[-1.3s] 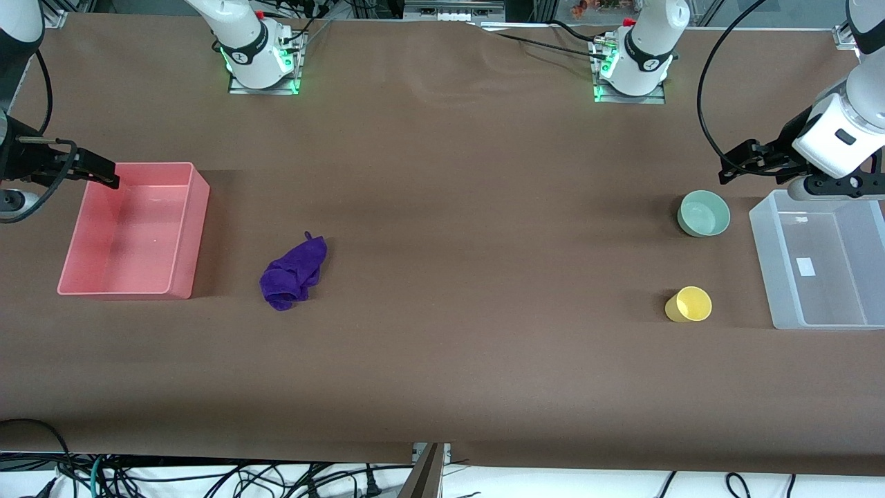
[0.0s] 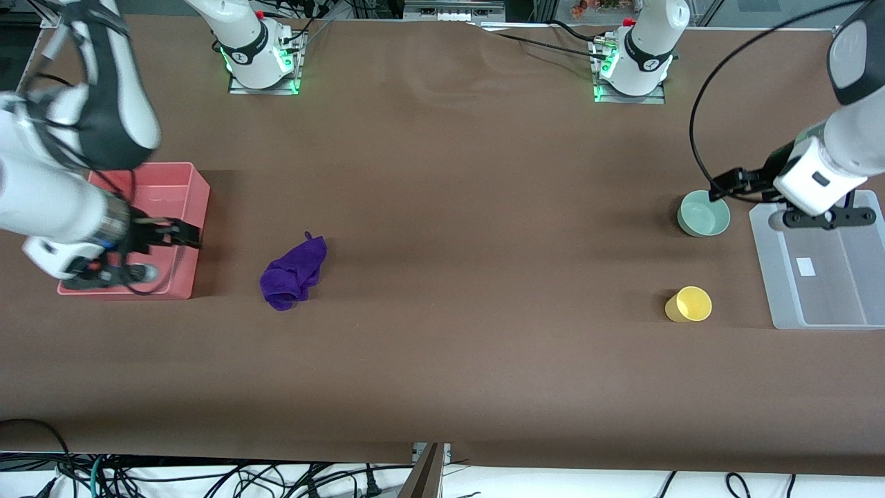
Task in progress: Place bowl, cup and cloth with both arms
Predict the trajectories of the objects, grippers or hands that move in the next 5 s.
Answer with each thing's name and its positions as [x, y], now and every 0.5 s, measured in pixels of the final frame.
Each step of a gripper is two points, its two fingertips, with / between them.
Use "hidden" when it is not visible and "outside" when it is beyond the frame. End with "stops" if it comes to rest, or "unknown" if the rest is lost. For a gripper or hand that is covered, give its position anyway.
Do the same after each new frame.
purple cloth: [293, 271] [293, 271] [293, 271] [293, 271] [284, 267] [227, 250] [110, 214] [94, 208] [125, 218] [156, 227] [156, 227]
green bowl: [704, 213] [704, 213] [704, 213] [704, 213] [707, 216] [736, 218] [800, 221] [816, 229] [811, 241] [806, 253] hidden
robot's left gripper: [713, 197]/[761, 195] [723, 201]/[766, 213] [713, 211]/[746, 232] [707, 219]/[732, 241] [714, 232]/[718, 236] [738, 237]/[739, 238] [819, 240]/[820, 242] [834, 250]/[835, 251] [824, 263]/[838, 271] [818, 259]/[860, 281] [706, 288]/[743, 298]
robot's right gripper: [150, 249]/[197, 244] [216, 275]/[255, 271] [257, 275]/[293, 273] [272, 276]/[296, 274] [279, 276]/[284, 275] [218, 243]/[223, 243] [62, 198]/[68, 196] [91, 195]/[95, 194] [104, 202]/[116, 198] [80, 216]/[125, 202] [84, 199]/[139, 190]

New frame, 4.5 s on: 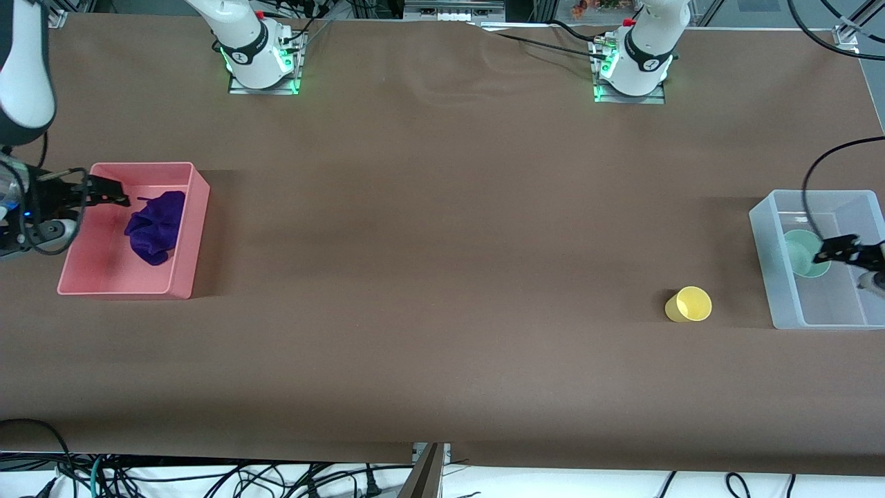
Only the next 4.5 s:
yellow cup: [689, 304] [689, 304] [689, 304] [701, 289] [801, 243] [821, 239] [812, 246] stops
robot's left gripper: [821, 258]/[863, 280] [708, 288]/[745, 298] [688, 306]/[704, 309] [706, 298]/[708, 299] [826, 249]/[828, 249] [843, 248]/[845, 249] [823, 246]/[841, 255] [806, 225]/[851, 242] [778, 203]/[831, 215] [741, 182]/[795, 190]
robot's right gripper: [79, 216]/[123, 202] [86, 199]/[141, 190] [42, 169]/[104, 162] [55, 157]/[113, 150] [49, 154]/[108, 148] [40, 153]/[98, 149] [40, 154]/[98, 150] [46, 160]/[104, 155] stops

